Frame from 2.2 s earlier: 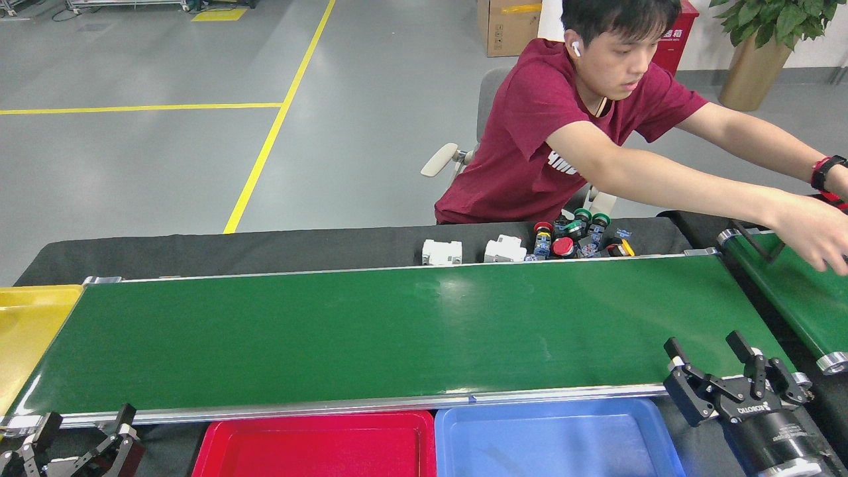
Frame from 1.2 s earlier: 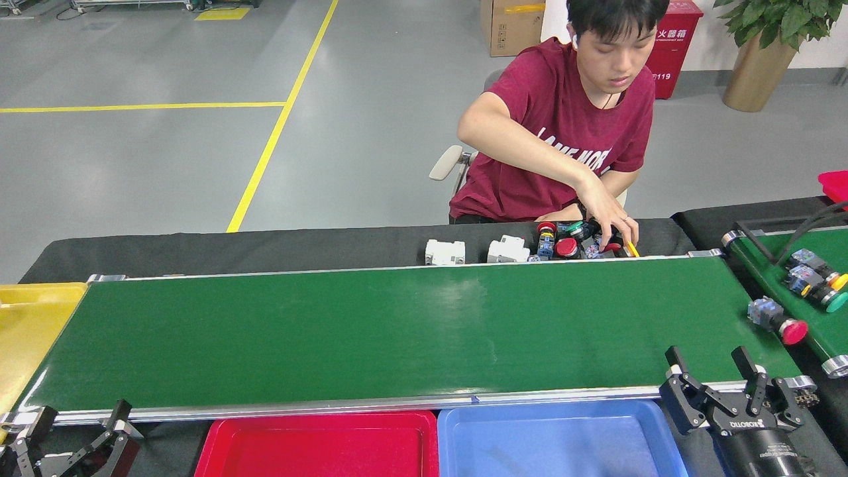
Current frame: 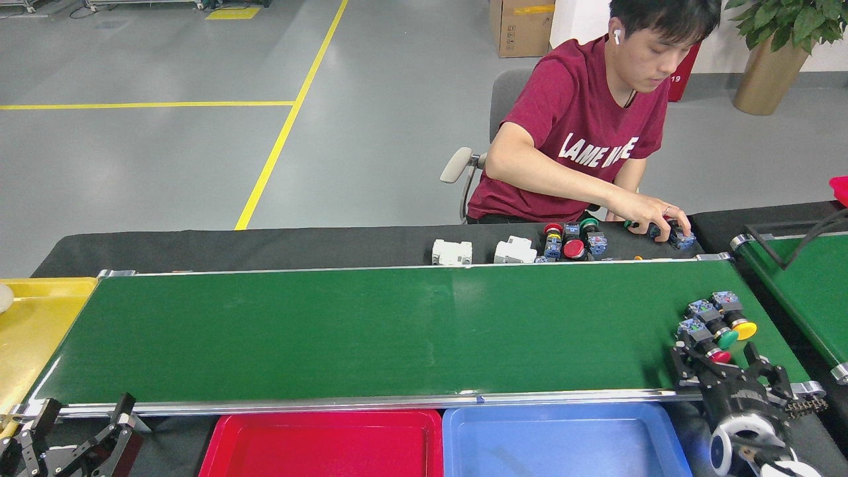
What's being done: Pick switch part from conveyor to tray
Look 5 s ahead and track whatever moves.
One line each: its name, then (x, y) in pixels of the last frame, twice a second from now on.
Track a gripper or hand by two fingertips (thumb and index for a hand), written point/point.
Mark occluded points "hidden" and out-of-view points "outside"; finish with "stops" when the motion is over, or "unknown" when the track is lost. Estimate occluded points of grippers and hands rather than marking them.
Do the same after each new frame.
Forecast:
red push-button switch: (704, 341) (695, 329) (679, 315) (571, 335) (371, 428) (358, 472) (351, 476) (355, 474) (364, 473) stops
green push-button switch: (713, 323) (697, 308) (669, 290) (640, 287) (617, 292) (585, 291) (550, 289) (530, 291) (517, 293) (505, 293) (473, 291)
yellow push-button switch: (733, 314) (724, 301) (710, 288) (682, 287) (658, 289) (625, 287) (589, 285) (569, 287) (556, 291) (563, 293) (496, 316)
red push-button switch: hidden hidden hidden (840, 304) (824, 308) (755, 306) (713, 305) (694, 310) (679, 316) (669, 323) (633, 320)
green push-button switch: (649, 229) (782, 208) (826, 267) (822, 270) (822, 272) (809, 272) (778, 272) (756, 279) (740, 290) (734, 297) (699, 294)
red push-button switch: hidden hidden hidden (630, 228) (778, 219) (839, 273) (803, 285) (771, 301) (752, 322) (742, 332) (706, 327)
green push-button switch: (594, 236) (597, 238) (598, 237) (638, 216) (778, 205) (833, 250) (806, 252) (798, 265) (797, 284) (783, 319) (744, 318)
white circuit breaker: (515, 252) (520, 252) (520, 252) (519, 252) (520, 252) (513, 251) (514, 240) (663, 258) (837, 287) (831, 303) (789, 316)
white circuit breaker: (452, 253) (457, 253) (458, 253) (455, 253) (457, 253) (449, 253) (440, 253) (445, 253) (458, 253) (472, 253) (466, 253)
red push-button switch: (553, 241) (557, 242) (557, 241) (553, 241) (552, 242) (544, 241) (537, 242) (542, 242) (553, 242) (578, 247) (574, 251)
red push-button switch: (574, 250) (577, 251) (592, 251) (607, 251) (603, 252) (596, 250) (585, 248) (591, 249) (605, 251) (629, 254) (607, 248)
hand on the left: (666, 231)/(689, 233) (732, 193)/(759, 195) (662, 228)/(685, 234) (634, 218)/(655, 218) (774, 207)/(794, 207) (658, 206)/(677, 214) (532, 221)/(555, 218) (613, 212)/(637, 204) (681, 197)/(704, 193) (608, 245)/(632, 243) (587, 248)/(611, 247)
hand on the right: (612, 216)/(604, 223) (596, 223)/(588, 230) (591, 223)/(583, 231) outside (580, 221)/(572, 228) (574, 218)/(567, 225) (557, 216)/(549, 223) (566, 217)/(558, 224) (585, 220)/(577, 228) outside (587, 221)/(580, 229)
robot's left gripper: (57, 401)/(127, 396) (70, 395)/(138, 391) (70, 391)/(138, 388) (52, 398)/(121, 393) (55, 400)/(125, 395) (53, 401)/(123, 397) (55, 428)/(125, 426) (60, 414)/(129, 411) (78, 399)/(145, 399) (101, 376)/(165, 379) (94, 384)/(159, 386)
robot's right gripper: (745, 344)/(685, 334) (732, 333)/(679, 323) (679, 316)/(672, 315) (581, 282)/(574, 284) (383, 406)/(344, 456) (481, 297)/(432, 321) (688, 393)/(629, 401) (632, 339)/(577, 343) (596, 307)/(547, 305) (563, 295)/(560, 295) (505, 296)/(501, 298)

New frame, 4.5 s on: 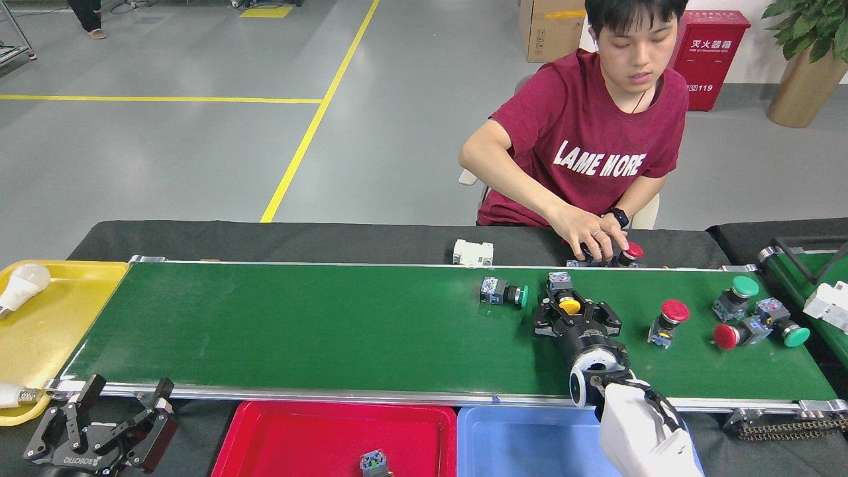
red push-button switch: (375, 470) (368, 472) (365, 473) (349, 475) (343, 476) (347, 475) (351, 474) (346, 474) stops
green push-button switch: (504, 293) (470, 290) (443, 291) (395, 294) (361, 297) (341, 294) (320, 292) (296, 294) (298, 372) (296, 453) (295, 474)
yellow push-button switch: (563, 293) (490, 318) (412, 427) (384, 452) (378, 452) (382, 450) (385, 448) (380, 449) stops
red push-button switch: (668, 323) (629, 320) (600, 319) (549, 314) (512, 313) (488, 313) (463, 316) (442, 341) hidden hidden hidden
green push-button switch: (734, 298) (696, 293) (669, 293) (615, 285) (580, 284) (557, 285) (534, 286) (504, 287) (480, 288) (452, 291) (425, 294)
red push-button switch: (741, 333) (702, 327) (674, 326) (622, 317) (585, 315) (561, 317) (537, 319) (506, 319) (481, 321) (453, 324) (426, 326)
green push-button switch: (782, 322) (740, 317) (711, 317) (657, 306) (621, 302) (598, 305) (574, 307) (543, 307) (519, 309) (492, 312) (466, 314)
white circuit breaker: (831, 305) (785, 318) (756, 320) (701, 307) (663, 303) (641, 306) (618, 309) (587, 308) (563, 310) (536, 313) (510, 315)
white circuit breaker: (473, 253) (465, 253) (464, 253) (441, 253) (429, 253) (435, 252) (439, 252) (431, 252) (610, 271) (691, 288) (670, 294)
red push-button switch: (580, 248) (573, 251) (581, 252) (555, 243) (545, 239) (616, 264) (680, 287) (650, 286) (628, 288) (603, 290) (578, 292)
red push-button switch: (631, 254) (605, 247) (603, 253) (584, 248) (574, 247) (648, 271) (713, 293) (682, 292) (660, 293) (635, 296) (610, 299)
green push-button switch: hidden hidden hidden (567, 245) (566, 233) (640, 279) (706, 321) (675, 320) (651, 322) (625, 324) (598, 327)
yellow push-button switch: hidden (624, 262) (624, 262) (601, 255) (588, 250) (594, 250) (590, 249) (471, 249) (626, 261) (722, 313) (704, 339)
hand on the left: (603, 249)/(627, 248) (585, 248)/(609, 247) (594, 249)/(616, 250) (576, 243)/(601, 247) (557, 228)/(582, 223) (576, 238)/(597, 238) (585, 248)/(602, 252) (468, 249)/(489, 253) (614, 260)/(641, 264) (649, 215)/(674, 214) outside
hand on the right: outside (587, 221)/(580, 229) outside outside outside outside outside (547, 215)/(541, 221) (553, 215)/(547, 221) (543, 214)/(539, 221) outside
robot's left gripper: (102, 377)/(165, 380) (93, 384)/(158, 386) (92, 391)/(157, 392) (216, 330)/(272, 347) (299, 299)/(349, 312) (311, 294)/(359, 304) (297, 288)/(345, 293) (293, 287)/(299, 287) (315, 352)/(323, 357) (255, 428)/(302, 465) (93, 443)/(163, 434)
robot's right gripper: (562, 294)/(560, 294) (489, 310)/(485, 312) (418, 393)/(378, 436) (571, 313)/(528, 329) (686, 396)/(629, 397) (567, 326)/(516, 335) (452, 306)/(445, 308) (423, 317)/(422, 318) (410, 389)/(370, 435) (579, 335)/(536, 350) (637, 390)/(587, 397)

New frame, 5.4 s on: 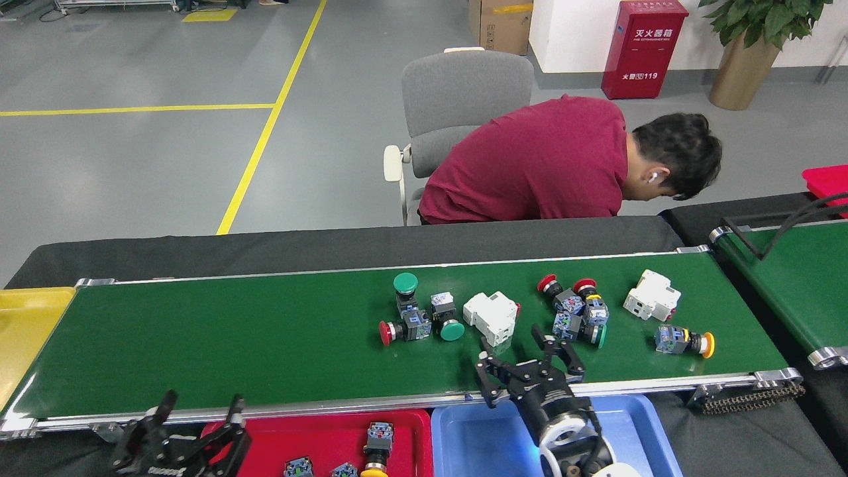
green push-button switch: (405, 295) (389, 294) (363, 295) (320, 301) (284, 306) (259, 307) (235, 309) (209, 310) (185, 309) (158, 310) (130, 312)
red push-button switch: (405, 327) (388, 326) (360, 326) (321, 337) (269, 419) (235, 470) (217, 473) stops
green push-button switch: (447, 315) (429, 315) (402, 316) (360, 322) (327, 328) (303, 329) (279, 330) (251, 333) (226, 330) (229, 391) (246, 448)
white circuit breaker: (490, 317) (474, 312) (464, 290) (540, 351) (591, 437) (594, 464) (596, 465) (591, 468) (600, 462) stops
white circuit breaker: (652, 297) (636, 301) (610, 301) (567, 298) (534, 298) (512, 301) (490, 304) (463, 306) (438, 307) (412, 309) (386, 311)
red push-button switch: (560, 294) (543, 297) (520, 295) (479, 294) (446, 296) (423, 298) (401, 300) (375, 301) (349, 302) (324, 304) (297, 306)
red push-button switch: (591, 301) (575, 303) (552, 303) (511, 303) (477, 305) (454, 308) (431, 310) (404, 311) (378, 313) (353, 314) (326, 317)
green push-button switch: (579, 330) (560, 331) (540, 329) (500, 329) (465, 332) (441, 335) (417, 338) (389, 339) (362, 339) (335, 342) (306, 345)
yellow push-button switch: (685, 342) (666, 346) (638, 346) (594, 343) (560, 344) (536, 347) (511, 350) (482, 352) (442, 348) (457, 370) hidden
green push-button switch: hidden hidden (697, 240) (674, 272) (649, 296) (628, 300) (606, 302) (581, 305) (554, 306) (532, 309) (506, 311)
hand on the left: outside outside (682, 245)/(709, 261) (577, 179)/(599, 183) (484, 185)/(496, 188) (463, 218)/(471, 224) stops
hand on the right: outside outside (584, 216)/(583, 224) (562, 212)/(564, 221) (543, 209)/(548, 219) stops
robot's left gripper: (169, 395)/(233, 399) (310, 315)/(356, 347) (321, 318)/(362, 346) (328, 330)/(330, 331) (268, 410)/(305, 443) (132, 451)/(193, 458) (161, 399)/(223, 403) (221, 342)/(277, 346) (231, 324)/(245, 323) (226, 350)/(239, 351) (213, 438)/(263, 465)
robot's right gripper: (535, 329)/(486, 341) (491, 311)/(466, 317) (470, 310)/(470, 311) (532, 368)/(530, 369) (643, 441)/(604, 474) (684, 336)/(638, 346) (685, 369)/(630, 370) (557, 343)/(509, 358) (441, 341)/(440, 342) (438, 338)/(437, 339) (449, 430)/(429, 462)

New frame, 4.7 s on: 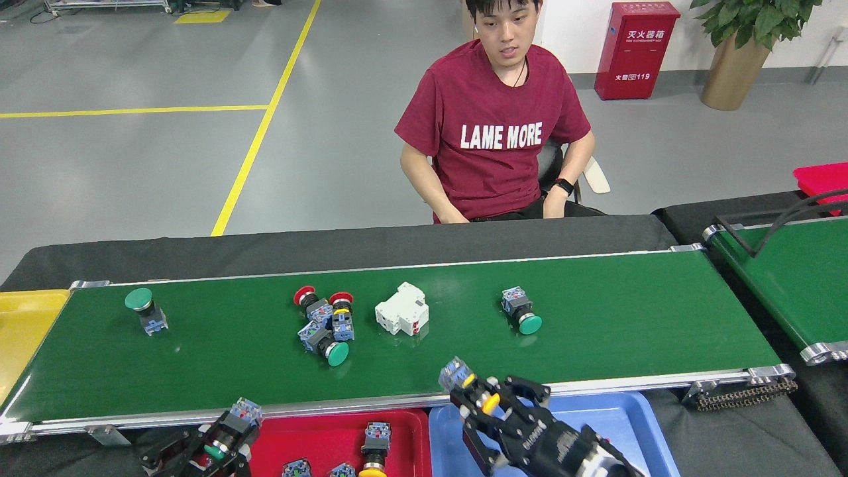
red push-button switch: (342, 476) (331, 476) (323, 476) (318, 476) (316, 476) (318, 476) (319, 476) (321, 476) (326, 476) stops
green push-button switch: (146, 311) (118, 313) (80, 320) (43, 328) (16, 341) (2, 355) (1, 359) (2, 356) (5, 352) stops
green push-button switch: (232, 431) (256, 460) (260, 473) (256, 474) (255, 474) (257, 474) (259, 474) (261, 472) (265, 471) (269, 467) (267, 461)
white circuit breaker: (401, 310) (375, 312) (340, 316) (308, 320) (280, 323) (255, 325) (230, 327) (208, 327) (195, 330) (180, 333) (154, 335)
red push-button switch: (313, 305) (286, 307) (251, 311) (217, 316) (191, 317) (161, 317) (136, 317) (139, 306) (210, 332) (295, 400) (316, 452)
red push-button switch: (342, 315) (314, 318) (279, 322) (245, 328) (217, 331) (179, 334) (149, 333) (149, 326) (206, 368) (269, 428) hidden
green push-button switch: (323, 343) (295, 346) (258, 350) (224, 356) (185, 356) (140, 352) (112, 346) (116, 337) (174, 368) (237, 415) hidden
green push-button switch: (521, 310) (495, 312) (462, 314) (430, 316) (402, 318) (377, 321) (353, 323) (327, 325) (304, 326) (283, 327) (257, 329)
hand on the left: (461, 220)/(468, 227) (459, 220)/(466, 227) (454, 219)/(460, 226) (447, 219)/(454, 225) (445, 219)/(452, 226) (447, 219)/(453, 226) (437, 220)/(444, 227) (409, 223)/(416, 229) (381, 224)/(388, 232) (366, 225)/(372, 233) (363, 225)/(370, 233)
hand on the right: (543, 213)/(547, 223) (542, 213)/(546, 223) (536, 212)/(540, 221) (530, 210)/(534, 219) (527, 209)/(531, 219) (528, 210)/(532, 219) (520, 211)/(524, 221) (494, 211)/(498, 222) (469, 211)/(475, 224) (458, 212)/(464, 225) (456, 212)/(462, 225)
robot's left gripper: (210, 414)/(262, 440) (157, 432)/(217, 441) (130, 417)/(194, 414) (197, 363)/(257, 369) (185, 345)/(241, 345) (128, 343)/(187, 336) (97, 358)/(156, 346) (114, 333)/(146, 324) (167, 343)/(190, 346) (259, 428)/(283, 444) (246, 463)/outside
robot's right gripper: (461, 382)/(460, 383) (393, 441)/outside (554, 331)/(508, 353) (672, 382)/(615, 390) (672, 379)/(615, 388) (669, 379)/(612, 388) (671, 366)/(613, 371) (673, 362)/(615, 366) stops

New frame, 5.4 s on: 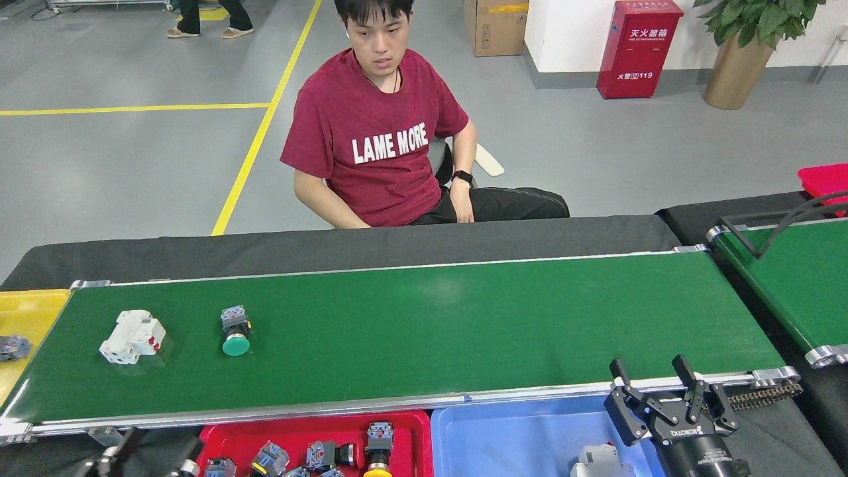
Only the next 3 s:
green push-button switch: (266, 464) (270, 462) (271, 460) (273, 458) (277, 460) (283, 465) (280, 467)
white circuit breaker: (132, 337) (106, 337) (80, 335) (57, 334) (30, 341) (17, 351) (12, 354)
green push-button switch: (236, 330) (210, 331) (183, 330) (171, 327) (202, 368) (252, 452) (246, 456)
hand on the left: (363, 225)/(370, 233) (365, 225)/(372, 233) (369, 225)/(375, 233) (371, 224)/(378, 232) (372, 224)/(379, 232) (371, 224)/(378, 232) (350, 188)/(366, 200)
robot's left gripper: (132, 429)/(190, 437) (156, 367)/(216, 375) (142, 333)/(199, 330) (174, 326)/(178, 326) (224, 370)/(237, 375) (219, 421)/(266, 446) (56, 437)/(125, 432)
robot's right gripper: (674, 359)/(616, 362) (674, 355)/(616, 359) (674, 345)/(617, 348) (676, 335)/(618, 338) (678, 335)/(619, 337) (698, 345)/(638, 346) (697, 371)/(637, 372)

